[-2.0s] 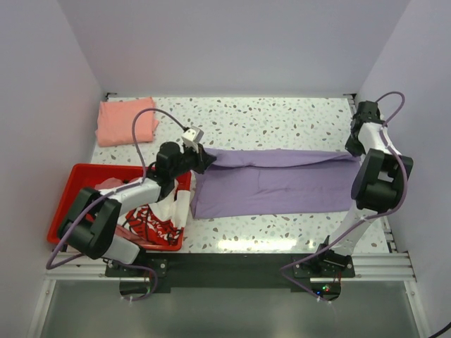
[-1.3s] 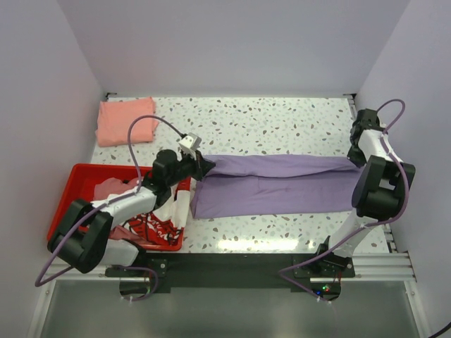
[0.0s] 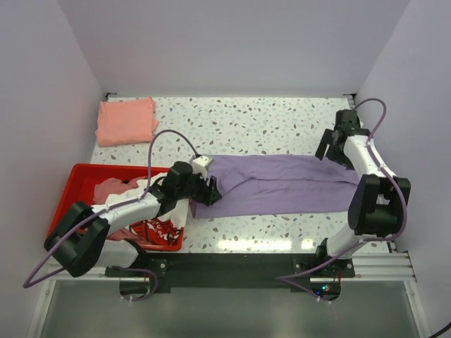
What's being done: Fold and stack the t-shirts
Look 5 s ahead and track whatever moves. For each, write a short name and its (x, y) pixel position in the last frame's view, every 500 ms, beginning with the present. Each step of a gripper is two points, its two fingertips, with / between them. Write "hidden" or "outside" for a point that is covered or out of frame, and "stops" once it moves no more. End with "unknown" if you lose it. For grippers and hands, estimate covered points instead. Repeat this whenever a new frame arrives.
robot's left gripper: (210, 189)/(221, 196) (213, 161)/(231, 170) (210, 163)/(228, 161) (210, 169)/(228, 164) stops
robot's right gripper: (323, 159)/(346, 167) (258, 158)/(277, 157) (227, 164)/(240, 161) (228, 167)/(238, 165) (225, 174)/(232, 172) (224, 175)/(236, 171) (235, 167)/(251, 166) (250, 157)/(265, 159) (228, 165)/(242, 161) (231, 169)/(238, 167) (234, 169)/(237, 168)

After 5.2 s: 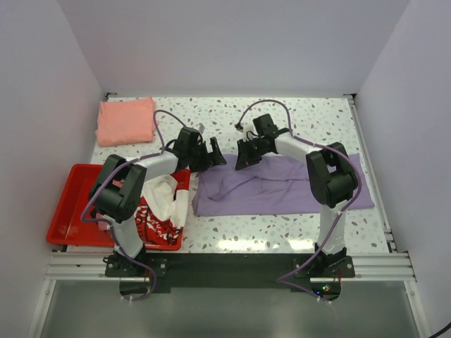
robot's left gripper: (207, 168)/(225, 163) (207, 168)/(225, 163) (207, 168)/(225, 162) (207, 168)/(225, 162) (207, 168)/(225, 162) (207, 168)/(225, 162) (206, 168)/(225, 162) (206, 168)/(225, 162) (206, 168)/(225, 162) (206, 170)/(225, 165) (216, 190)/(235, 188)
robot's right gripper: (236, 169)/(237, 169) (241, 180)/(241, 180) (236, 162)/(243, 159) (234, 168)/(240, 165) (235, 171)/(237, 170) (238, 175)/(239, 174) (243, 185)/(243, 185) (248, 190)/(249, 189) (247, 198)/(261, 191) (241, 186)/(259, 178) (230, 196)/(246, 191)

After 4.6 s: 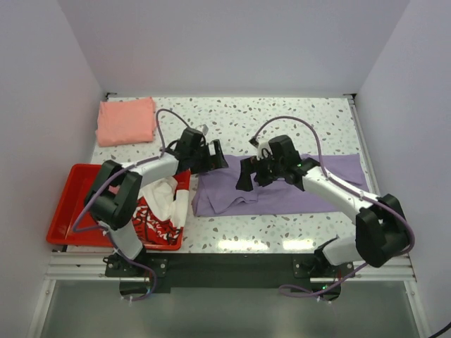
purple t-shirt: (281, 184) (281, 184) (281, 184) (281, 184) (281, 184) (279, 180) (262, 186) stops
robot's left gripper: (208, 170)/(227, 166) (216, 195)/(234, 193) (209, 194)/(230, 192) (213, 179)/(234, 178) (218, 179)/(239, 178) (225, 156)/(246, 154) (234, 135)/(253, 132) (257, 129)/(272, 123) (252, 114)/(270, 110) (205, 162)/(225, 161) (199, 189)/(218, 188)
robot's right gripper: (236, 187)/(253, 180) (232, 199)/(247, 194) (235, 201)/(251, 196) (249, 175)/(270, 172) (290, 158)/(312, 165) (285, 167)/(306, 174) (244, 204)/(265, 205) (236, 207)/(259, 204) (247, 175)/(270, 174) (239, 159)/(261, 154) (240, 159)/(261, 155)

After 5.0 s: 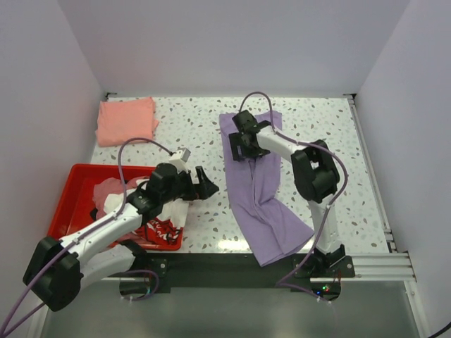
purple t-shirt: (261, 189) (255, 172) (253, 167) (253, 167) (253, 167) (253, 167) (253, 167) (253, 167) (252, 167) (251, 169) (251, 171)
robot's left gripper: (199, 189)/(218, 188) (201, 192)/(220, 191) (207, 189)/(226, 190) (215, 215)/(235, 221) (217, 229)/(233, 234) (227, 232)/(227, 232) (224, 232)/(224, 232) (223, 233)/(223, 233) (221, 233)/(221, 233) (217, 240)/(217, 240) (217, 249)/(217, 249)
robot's right gripper: (240, 159)/(261, 155) (240, 141)/(261, 141) (237, 129)/(257, 134) (242, 144)/(266, 145) (268, 179)/(291, 184) (272, 194)/(296, 199) (271, 223)/(294, 222) (276, 230)/(286, 230) (279, 234)/(289, 234) (277, 242)/(278, 242) (282, 252)/(282, 252)

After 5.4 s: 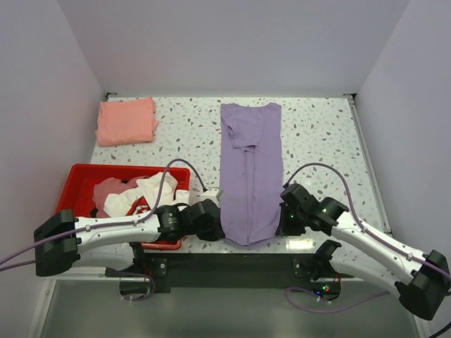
purple t-shirt: (251, 173) (251, 162) (252, 155) (252, 152) stops
robot's left gripper: (223, 235)/(223, 235) (229, 191)/(229, 191) (226, 167)/(227, 167) (225, 160)/(225, 160) (226, 158)/(226, 158) (222, 152)/(230, 152) (209, 154)/(231, 153) (205, 185)/(226, 184) (214, 190)/(225, 189) (218, 194)/(221, 194) (222, 192)/(222, 192)
robot's right gripper: (278, 234)/(278, 234) (278, 192)/(278, 192) (276, 170)/(276, 170) (273, 161)/(273, 161) (274, 160)/(274, 160) (269, 155)/(277, 157) (263, 150)/(284, 154) (272, 175)/(293, 180) (274, 180)/(294, 185) (273, 183)/(294, 188) (272, 190)/(293, 196)

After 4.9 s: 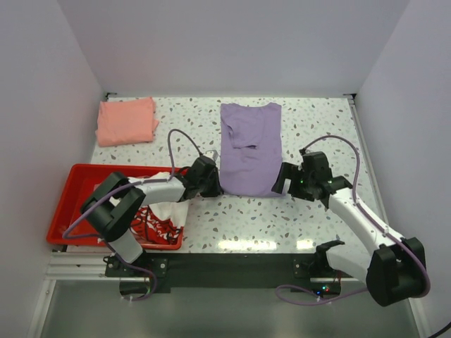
purple t-shirt: (252, 151) (252, 151) (248, 154) (247, 178) (251, 189) (250, 187) (248, 184) stops
robot's left gripper: (222, 192)/(222, 192) (222, 193)/(222, 193) (218, 199)/(218, 199) (218, 221)/(218, 221) (214, 213)/(214, 213) (209, 194)/(209, 194) (208, 166)/(208, 166) (210, 152)/(210, 152) (210, 150)/(210, 150) (202, 165)/(202, 165) (211, 155)/(211, 155)
robot's right gripper: (272, 189)/(294, 195) (277, 194)/(289, 197) (279, 198)/(279, 198) (283, 216)/(283, 216) (289, 221)/(290, 221) (288, 206)/(288, 206) (287, 181)/(287, 181) (283, 162)/(283, 162) (281, 160)/(281, 160) (282, 180)/(282, 180) (281, 173)/(281, 173)

